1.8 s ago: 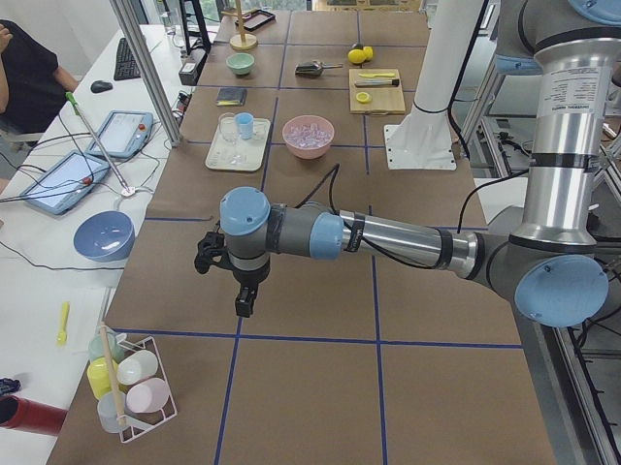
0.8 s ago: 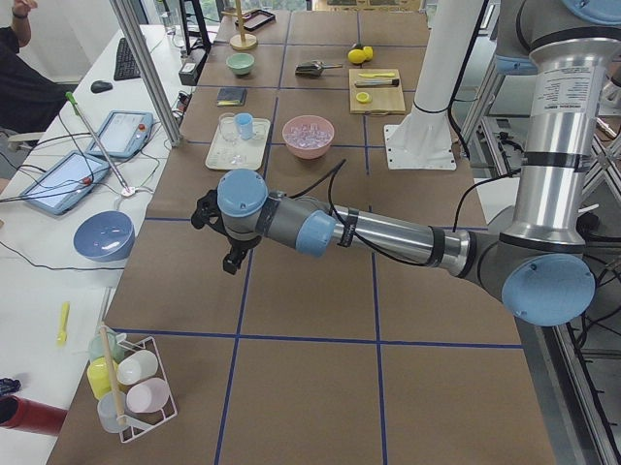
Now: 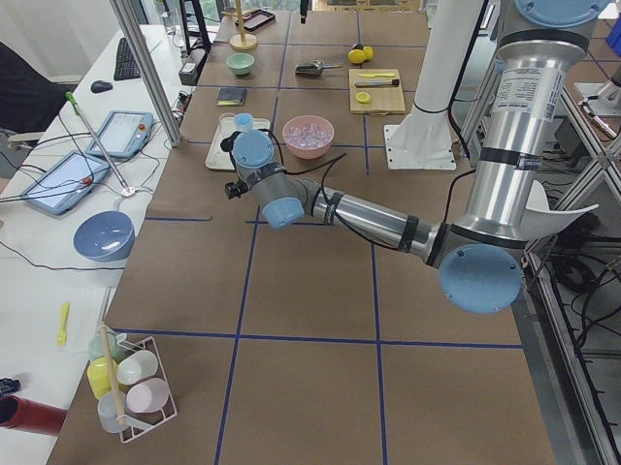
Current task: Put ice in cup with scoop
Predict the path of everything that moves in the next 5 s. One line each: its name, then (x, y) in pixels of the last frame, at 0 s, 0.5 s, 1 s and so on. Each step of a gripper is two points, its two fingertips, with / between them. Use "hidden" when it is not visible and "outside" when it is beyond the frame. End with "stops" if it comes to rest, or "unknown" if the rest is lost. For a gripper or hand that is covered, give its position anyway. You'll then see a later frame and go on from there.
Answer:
metal scoop: (314, 69) (314, 69) (314, 69) (314, 69) (314, 69) (314, 69) (310, 63) (304, 60) (298, 58) (292, 56) (291, 56)
robot's left gripper: (239, 195)/(267, 183) (243, 178)/(272, 173) (252, 176)/(280, 171) (258, 174)/(285, 170) (258, 174)/(285, 170) (258, 174)/(286, 169) (259, 171)/(286, 167) (262, 163)/(289, 160) (267, 157)/(294, 154) (268, 156)/(294, 154) (274, 158)/(300, 156)
robot's right gripper: (304, 27)/(305, 21) (309, 43)/(311, 37) (323, 62)/(325, 54) (332, 70)/(334, 62) (334, 74)/(336, 65) (335, 74)/(335, 71) (331, 69)/(331, 67) (323, 65)/(322, 63) (319, 59)/(317, 57) (313, 59)/(311, 56) (311, 55)/(308, 52)

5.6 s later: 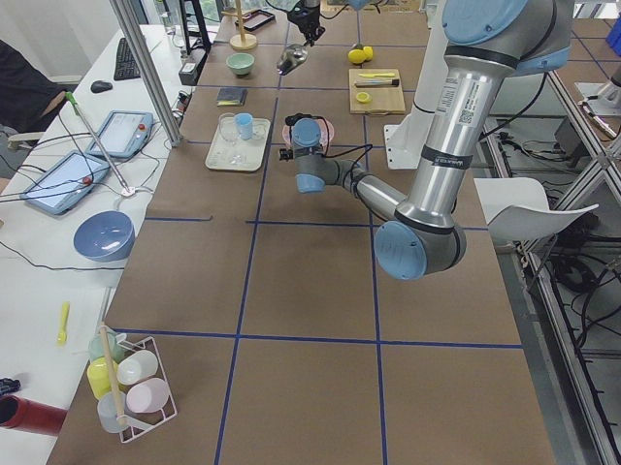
metal scoop: (293, 58) (298, 67) (303, 75) (304, 80) (304, 85) (304, 90) (302, 95) (305, 99) (307, 104) (308, 108) (309, 113)
robot's left gripper: (287, 159)/(311, 156) (302, 159)/(324, 156) (310, 159)/(332, 157) (305, 161)/(326, 159) stops
robot's right gripper: (312, 48)/(308, 46) (317, 55)/(313, 53) (318, 61)/(313, 59) (318, 64)/(313, 63) (317, 68)/(312, 66) (316, 67)/(311, 66) (310, 70)/(305, 69) (311, 71)/(306, 70) (313, 73)/(308, 73) (314, 77)/(309, 77) (313, 84)/(308, 84)

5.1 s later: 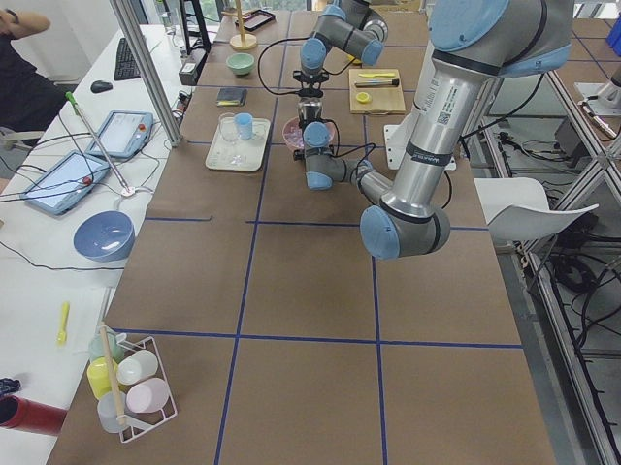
metal scoop: (310, 113) (310, 117) (310, 120) (311, 124) (311, 126) (311, 127) (310, 126) (306, 122) (303, 119) (297, 113) (282, 96)
robot's right gripper: (313, 85)/(308, 84) (314, 93)/(309, 93) (314, 99)/(309, 99) (313, 103)/(308, 103) (314, 105)/(310, 105) (314, 111)/(309, 110) (313, 115)/(309, 114) (311, 117)/(306, 116) (308, 116)/(303, 116) (301, 109)/(296, 108) (292, 95)/(287, 94)

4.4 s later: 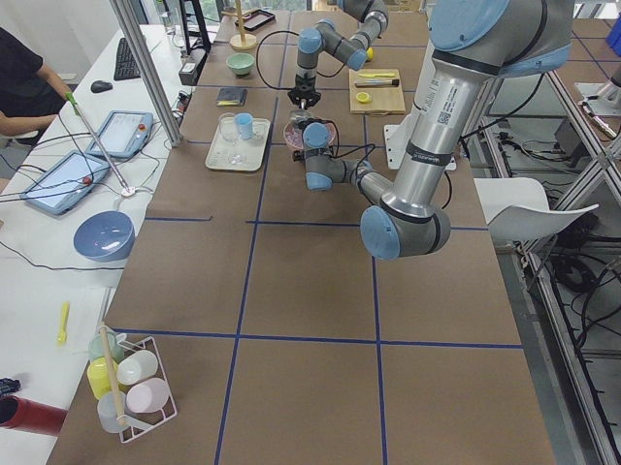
metal scoop: (301, 117) (286, 100) (274, 86) (268, 78) (262, 73) (260, 82) (258, 90) (256, 92) (253, 92) (249, 90) (249, 87)
robot's left gripper: (302, 159)/(323, 157) (298, 161)/(319, 158) (276, 172)/(299, 168) (253, 187)/(277, 181) (241, 197)/(264, 188) (233, 205)/(256, 194) (229, 224)/(252, 211) (224, 240)/(246, 223) (227, 247)/(248, 229) (229, 251)/(249, 233) (229, 252)/(249, 234)
robot's right gripper: (304, 112)/(299, 112) (293, 98)/(289, 97) (289, 86)/(285, 85) (287, 74)/(283, 72) (282, 73)/(278, 71) (280, 77)/(276, 75) (278, 78)/(273, 76) (273, 77)/(269, 75) (269, 71)/(265, 69) (265, 67)/(260, 65) (262, 63)/(257, 61)

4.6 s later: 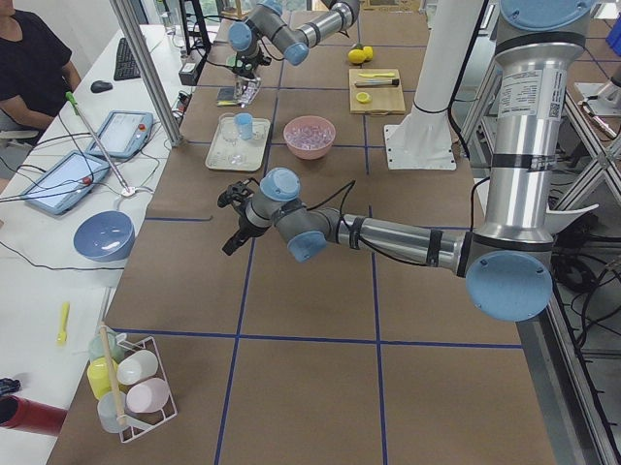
metal scoop: (247, 89) (249, 86) (251, 83) (252, 79) (260, 59) (269, 45) (278, 42) (288, 39) (296, 40) (302, 49) (307, 58)
robot's right gripper: (263, 66)/(259, 64) (262, 61)/(257, 60) (261, 57)/(257, 56) (265, 54)/(260, 53) (275, 53)/(271, 51) (293, 38)/(290, 36) (306, 32)/(305, 29) (312, 36)/(312, 33) (322, 49)/(322, 47) (330, 58)/(330, 56) (334, 64)/(334, 62)

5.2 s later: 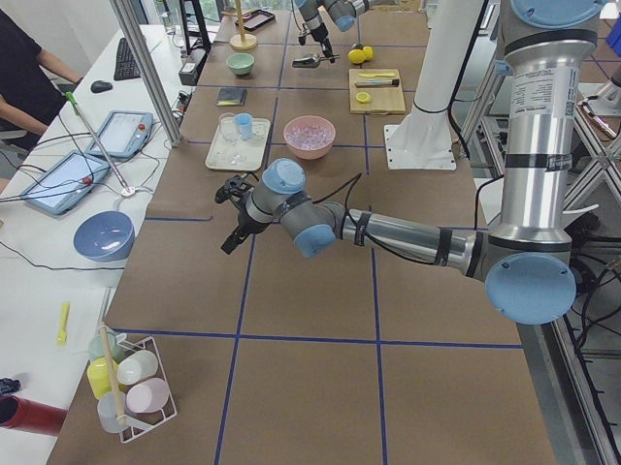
robot's left gripper: (227, 251)/(247, 231) (226, 251)/(247, 231) (228, 254)/(247, 233) (228, 261)/(248, 241) (236, 290)/(254, 264) (258, 325)/(274, 295) (261, 328)/(276, 297) (262, 328)/(276, 297) (264, 329)/(278, 298) stops
robot's right gripper: (334, 66)/(334, 64) (333, 67)/(333, 63) (319, 51)/(319, 44) (311, 25)/(309, 19) (310, 19)/(308, 12) (309, 13)/(308, 6) (308, 15)/(307, 9) (308, 15)/(308, 9) (308, 10)/(308, 5) stops

